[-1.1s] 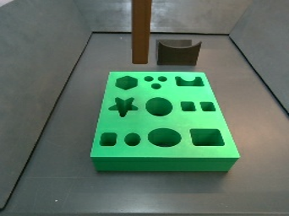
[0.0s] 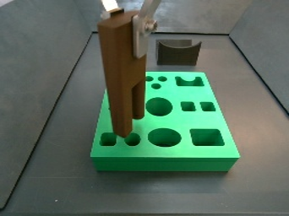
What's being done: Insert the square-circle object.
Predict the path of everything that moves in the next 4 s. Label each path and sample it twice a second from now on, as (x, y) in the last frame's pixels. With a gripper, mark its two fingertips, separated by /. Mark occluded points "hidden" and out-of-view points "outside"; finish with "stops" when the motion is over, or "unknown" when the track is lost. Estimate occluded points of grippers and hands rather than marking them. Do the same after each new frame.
brown square-circle peg: (125, 70) (121, 77) (117, 83) (116, 87) (115, 92) (103, 95) (112, 97) (113, 97) (107, 109)
green block with shaped holes: (161, 118) (161, 118) (161, 118) (161, 118) (161, 118) (161, 118) (161, 118) (161, 118) (155, 118)
robot gripper: (141, 56)/(119, 51) (133, 66)/(118, 57) (126, 75)/(117, 63) (121, 80)/(116, 69) (116, 86)/(115, 74) (99, 91)/(103, 78) (111, 93)/(112, 81) (112, 93)/(114, 81) (104, 106)/(107, 94)

